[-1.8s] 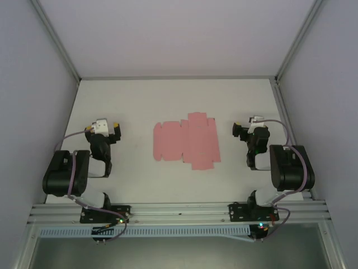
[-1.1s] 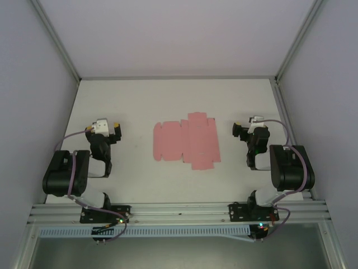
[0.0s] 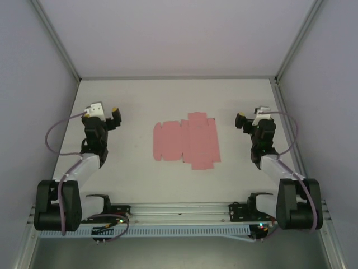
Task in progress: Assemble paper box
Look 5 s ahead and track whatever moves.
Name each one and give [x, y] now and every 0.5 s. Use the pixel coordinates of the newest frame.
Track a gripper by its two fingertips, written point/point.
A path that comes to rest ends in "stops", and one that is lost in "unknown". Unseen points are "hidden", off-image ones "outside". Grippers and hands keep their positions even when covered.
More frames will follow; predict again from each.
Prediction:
pink paper box blank: [189, 141] [189, 141] [187, 139] [185, 138] [184, 137] [183, 137] [183, 137] [183, 133] [184, 132] [183, 123] [182, 106]
robot's left gripper: [92, 112]/[113, 107] [129, 124]/[147, 120] [141, 138]/[157, 134] [147, 141]/[162, 137] [163, 137]/[174, 135] [147, 146]/[162, 142] [148, 155]/[162, 147] [157, 143]/[167, 138] [161, 122]/[170, 121] [163, 115]/[163, 115] [158, 97]/[158, 97]
robot's right gripper: [241, 113]/[262, 115] [212, 126]/[226, 127] [207, 137]/[214, 138] [207, 136]/[211, 137] [206, 136]/[210, 137] [206, 136]/[209, 137] [206, 136]/[209, 137] [206, 137]/[209, 137] [205, 137]/[208, 137] [204, 136]/[213, 139] [218, 122]/[229, 124]

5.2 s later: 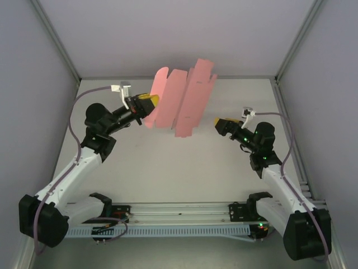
pink paper box blank: [181, 98] [184, 96] [187, 113] [189, 138] [189, 146] [189, 143] [189, 142] [187, 143] [186, 145] [190, 145] [190, 145]
robot's left gripper: [157, 95]/[157, 95] [155, 95]/[155, 95] [147, 94]/[152, 96] [131, 129]/[148, 127] [132, 120]/[151, 117] [147, 106]/[164, 106] [162, 113]/[178, 118] [169, 116]/[186, 120] [157, 118]/[175, 121] [135, 126]/[152, 123] [155, 129]/[165, 129]
robot's right gripper: [216, 119]/[225, 119] [215, 107]/[216, 107] [213, 109]/[213, 109] [215, 137]/[215, 137] [206, 127]/[206, 127] [204, 125]/[204, 125] [204, 125]/[204, 125] stops

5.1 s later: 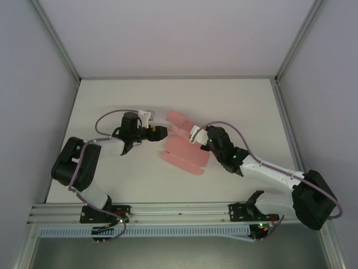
pink paper box blank: [190, 145] [188, 145] [189, 145] [190, 147] [192, 152] [191, 154] [190, 155] [191, 151] [192, 146] stops
robot's left gripper: [160, 128]/[169, 129] [169, 126]/[174, 128] [174, 129]/[174, 129] [180, 134]/[180, 134] [185, 140]/[185, 140] [185, 139]/[187, 140] [172, 133]/[183, 136] [141, 123]/[161, 123] [123, 126]/[142, 122] [126, 124]/[144, 119] [141, 118]/[156, 114]
robot's right gripper: [203, 128]/[203, 128] [203, 128]/[203, 128] [204, 129]/[204, 129] [204, 130]/[204, 130] [204, 132]/[204, 132] [203, 133]/[203, 133] [202, 133]/[202, 133] [202, 130]/[202, 130] [198, 127]/[198, 127] [194, 129]/[194, 129] [194, 130]/[194, 130]

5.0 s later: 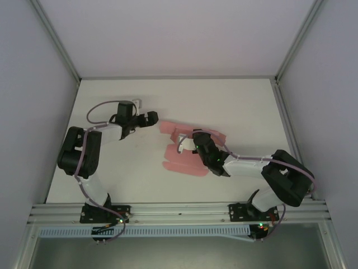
pink paper box blank: [191, 147] [190, 148] [190, 149] [191, 151] [191, 154] [190, 156] stops
robot's left gripper: [141, 117]/[156, 114] [151, 118]/[164, 118] [165, 122]/[170, 125] [170, 130]/[171, 131] [178, 134]/[179, 135] [169, 135]/[180, 137] [133, 123]/[152, 120] [152, 135]/[166, 139] [165, 139]/[175, 145] [174, 139]/[180, 143] [175, 136]/[180, 139]

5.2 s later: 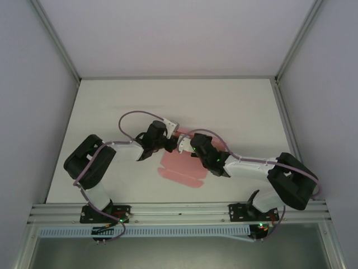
pink paper box blank: [190, 157] [185, 156] [180, 152] [178, 152] [179, 158] [180, 159] [179, 159] [179, 158] [181, 145] stops
robot's left gripper: [175, 136]/[179, 138] [175, 133]/[176, 133] [160, 130]/[161, 130] [164, 135]/[165, 135] [171, 137]/[172, 137] [171, 137]/[174, 139] [170, 137]/[172, 138] [171, 137]/[171, 137] [166, 124]/[167, 124] [166, 124]/[166, 125] [167, 127]/[167, 127]
robot's right gripper: [194, 135]/[194, 135] [192, 135]/[192, 135] [194, 140]/[194, 140] [189, 138]/[198, 125] [186, 117]/[204, 106] [178, 132]/[192, 124] [175, 135]/[186, 128] [176, 134]/[189, 126] [206, 115]/[227, 110] [204, 125]/[224, 120] [198, 126]/[215, 123]

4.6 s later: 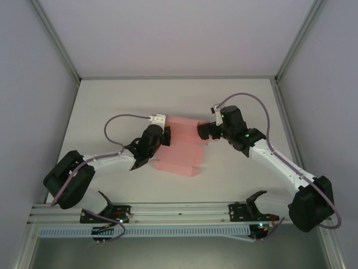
pink paper box blank: [181, 145] [183, 144] [184, 144] [186, 139] [186, 140] stops
robot's right gripper: [200, 126]/[219, 121] [200, 125]/[217, 123] [211, 123]/[229, 124] [220, 141]/[237, 146] [217, 136]/[234, 141] [214, 132]/[229, 137] [204, 133]/[220, 136] [202, 130]/[220, 133] [203, 132]/[222, 134] [224, 130]/[243, 133] [233, 122]/[254, 127]

